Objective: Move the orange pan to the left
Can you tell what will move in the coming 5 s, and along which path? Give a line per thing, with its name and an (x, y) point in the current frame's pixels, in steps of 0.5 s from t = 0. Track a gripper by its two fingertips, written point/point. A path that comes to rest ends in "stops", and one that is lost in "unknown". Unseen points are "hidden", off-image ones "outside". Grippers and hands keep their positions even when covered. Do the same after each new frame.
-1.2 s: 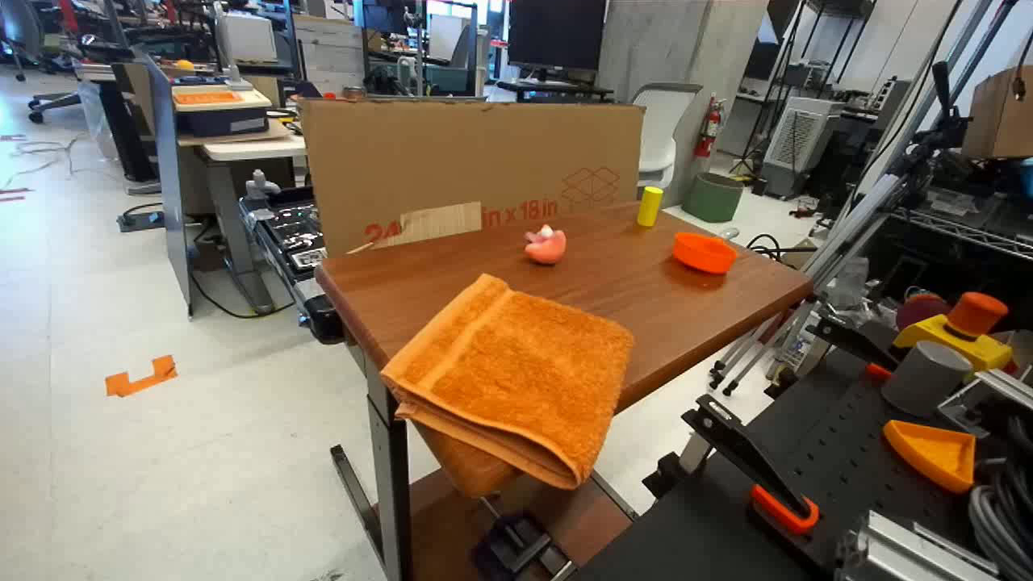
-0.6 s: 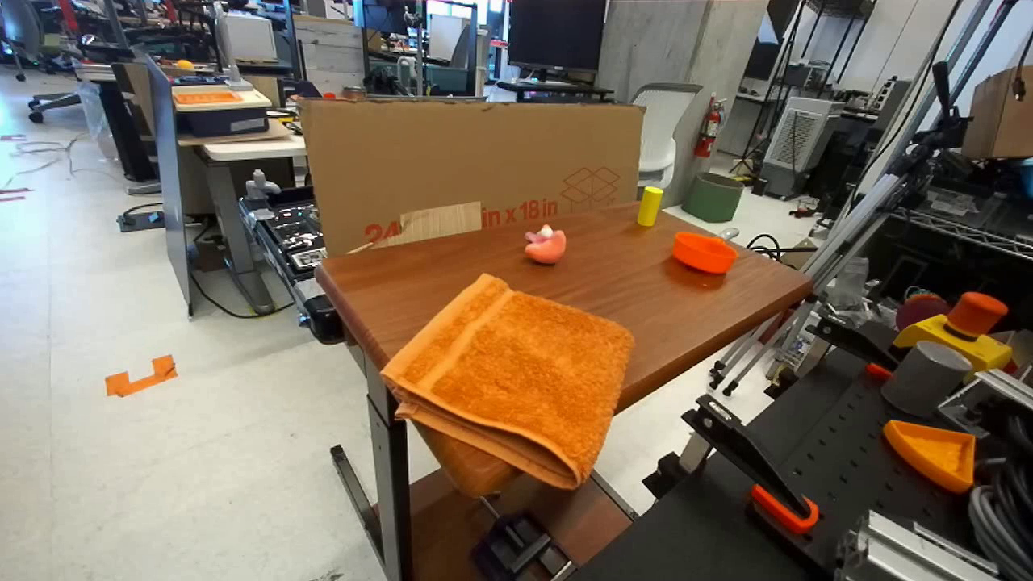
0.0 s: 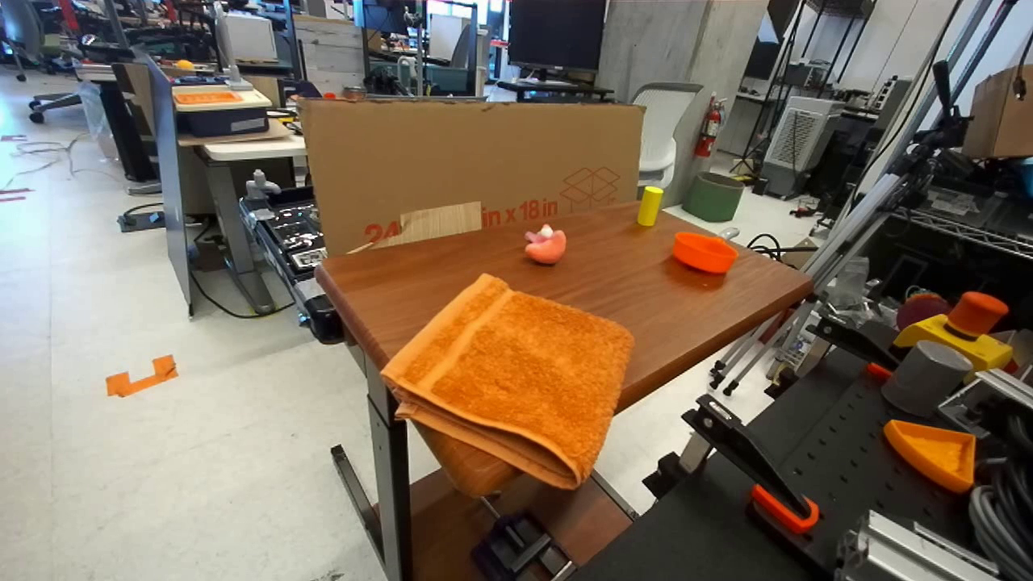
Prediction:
orange pan: (705, 252) (705, 252) (705, 252) (705, 252) (705, 252) (705, 252) (704, 252) (709, 245) (728, 263) (733, 277) (732, 288)
gripper: outside (951, 88)/(921, 101) (846, 122)/(805, 142) (767, 144)/(723, 164) (725, 180)/(681, 202) (709, 229)/(661, 252) (697, 258)/(665, 270) (684, 255)/(674, 258) (709, 275)/(700, 280) (715, 305)/(707, 312) (715, 297)/(700, 311)

